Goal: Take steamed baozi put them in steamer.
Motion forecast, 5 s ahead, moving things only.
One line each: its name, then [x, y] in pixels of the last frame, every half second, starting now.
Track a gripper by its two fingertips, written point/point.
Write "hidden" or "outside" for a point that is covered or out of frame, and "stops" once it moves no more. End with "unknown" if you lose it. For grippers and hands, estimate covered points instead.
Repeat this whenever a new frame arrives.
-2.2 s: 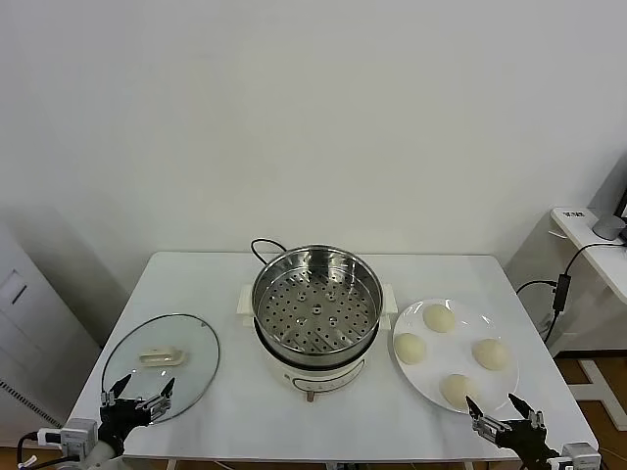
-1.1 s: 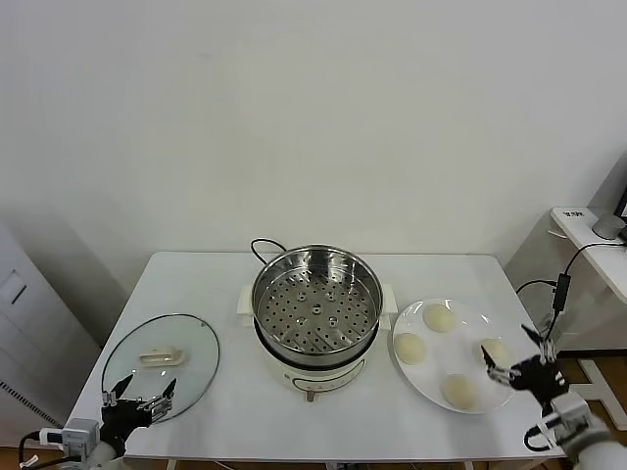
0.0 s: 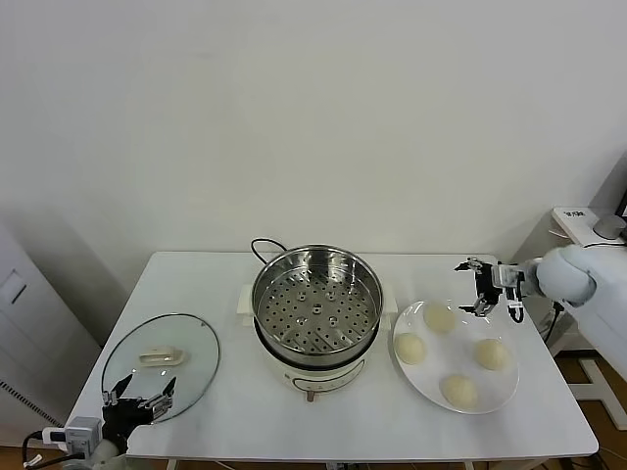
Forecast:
white baozi: [439, 317] [439, 317] [438, 317] [438, 313] [432, 301] [390, 279] [348, 257] [326, 259] [317, 277] stops
robot's right gripper: [463, 279]/[467, 315] [455, 299]/[464, 333] [440, 302]/[450, 335] [439, 304]/[445, 326] [432, 275]/[440, 297] [373, 221]/[389, 242] [324, 241]/[348, 253] [310, 268]/[335, 274] [305, 280]/[329, 285] [300, 277]/[335, 284] [321, 246]/[357, 260]

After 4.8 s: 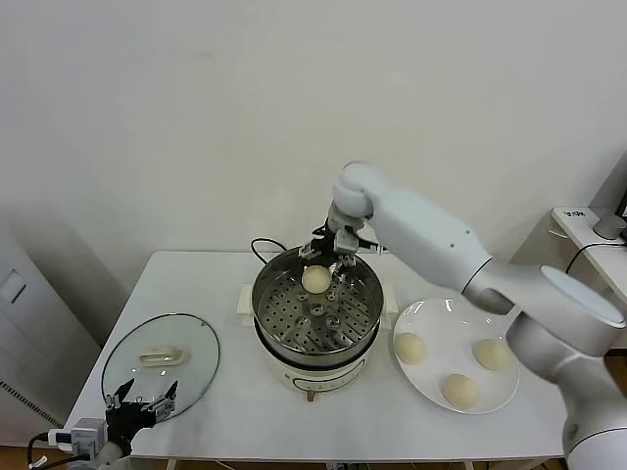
white baozi: [409, 348] [409, 348] [409, 348] [409, 348] [409, 348] [409, 348] [409, 348] [416, 335] [413, 286] [361, 259] [308, 277]
robot's right gripper: [307, 261]/[342, 271] [355, 235]/[391, 254] [424, 254]/[448, 288] [431, 295]/[446, 331] [423, 318]/[435, 353] [411, 334]/[421, 368] [411, 343]/[417, 361] [422, 329]/[426, 345] [413, 270]/[417, 287] [352, 250]/[354, 267] [307, 277]/[308, 293]

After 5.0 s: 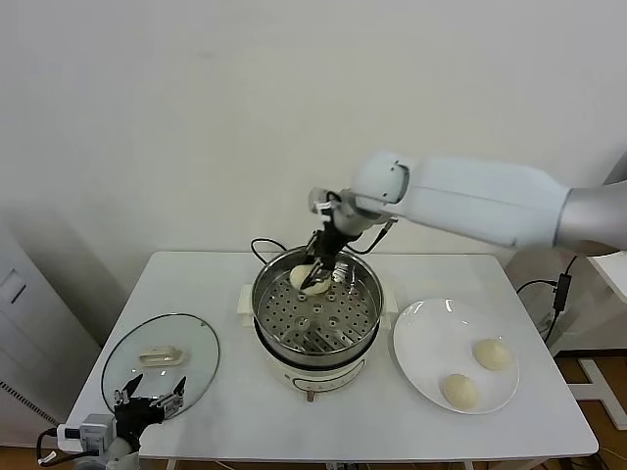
white baozi: [305, 278] [295, 296] [289, 304] stops
white baozi: [459, 391] [459, 391] [459, 391] [459, 391] [459, 391] [459, 391] [459, 391] [459, 391] [459, 391] [457, 381] [452, 360]
robot's right gripper: [306, 279]/[307, 295] [296, 294]/[297, 310] [288, 298]/[290, 321] [308, 276]/[312, 311] [388, 270]/[400, 306] [442, 311]/[457, 349] [458, 344]/[475, 382] [462, 364]/[479, 402] [464, 379]/[476, 408] [464, 385]/[471, 403] [456, 346]/[464, 363]

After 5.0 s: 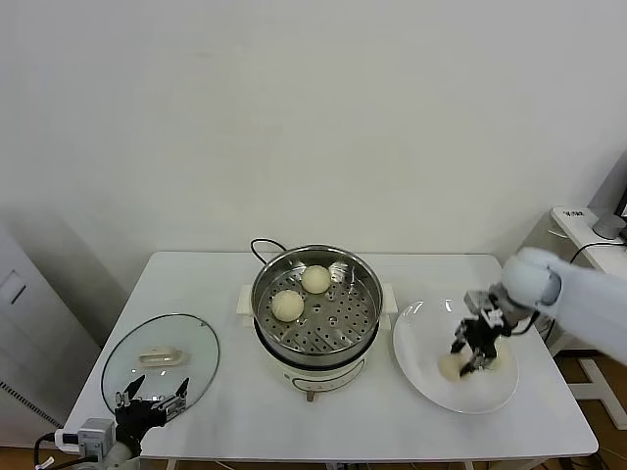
white baozi: [455, 366] [411, 290] [347, 278] [317, 314] [315, 336] [315, 342] stops
robot's right gripper: [457, 352]/[465, 369] [409, 269]/[419, 285] [335, 274]/[351, 287] [311, 316]/[331, 322] [308, 343]/[328, 343] [297, 338]/[336, 339] [337, 257]/[373, 277] [429, 241]/[456, 271] [477, 278]/[500, 310] [491, 314]/[512, 347] [492, 331]/[511, 365]

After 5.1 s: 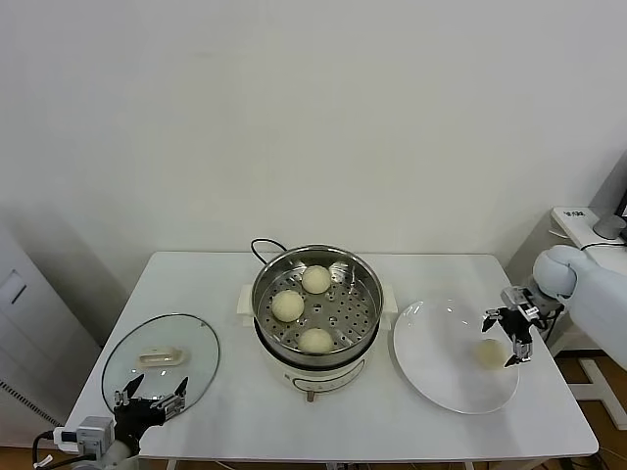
white baozi: [491, 353] [491, 353] [486, 340] [456, 303] [400, 275] [360, 279] [353, 298] [350, 307] stops
robot's left gripper: [146, 373]/[188, 375] [146, 374]/[188, 376] [146, 373]/[188, 375] [148, 371]/[190, 373] [151, 370]/[193, 372] [152, 368]/[195, 370] [152, 367]/[195, 370] [152, 369]/[194, 371] [146, 368]/[189, 369] [143, 361]/[185, 361] [138, 355]/[182, 357]
robot's right gripper: [492, 334]/[511, 368] [488, 342]/[501, 365] [492, 339]/[499, 353] [459, 295]/[464, 309] [398, 268]/[401, 282] [366, 275]/[367, 290] [362, 295]/[362, 309] [359, 296]/[358, 322] [361, 260]/[355, 294] [378, 219]/[358, 247] [418, 217]/[387, 234]

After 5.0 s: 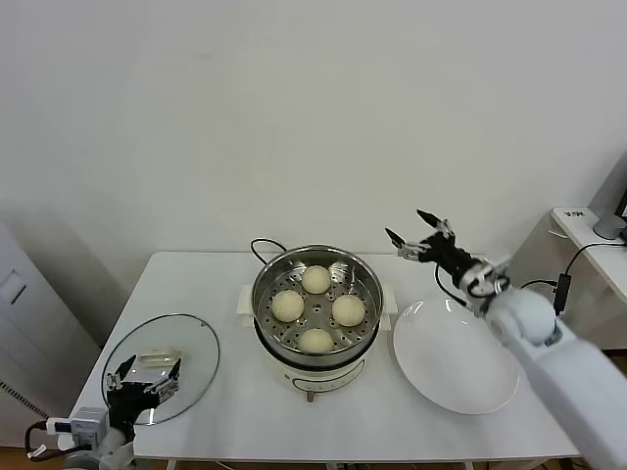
glass lid with cream handle: [161, 368] [161, 368] [161, 368] [161, 368] [161, 368] [161, 368] [157, 362] [152, 333] [148, 298] [187, 282] [218, 274]
robot's left gripper: [138, 355]/[182, 357] [117, 342]/[160, 355] [131, 343]/[156, 367] [144, 341]/[156, 365] [144, 333]/[153, 356] [152, 325]/[160, 348] [156, 328]/[160, 337] [140, 309]/[141, 310] [134, 264]/[135, 266] [182, 250]/[183, 252] [228, 237]/[229, 239]
robot's right gripper: [418, 217]/[387, 234] [455, 275]/[421, 281] [475, 311]/[440, 311] [477, 325]/[443, 324] [477, 327]/[442, 326] [481, 331]/[447, 329] [479, 330]/[445, 328] [482, 325]/[448, 324] [487, 322]/[452, 320] [492, 319]/[458, 317] [496, 320]/[461, 318]

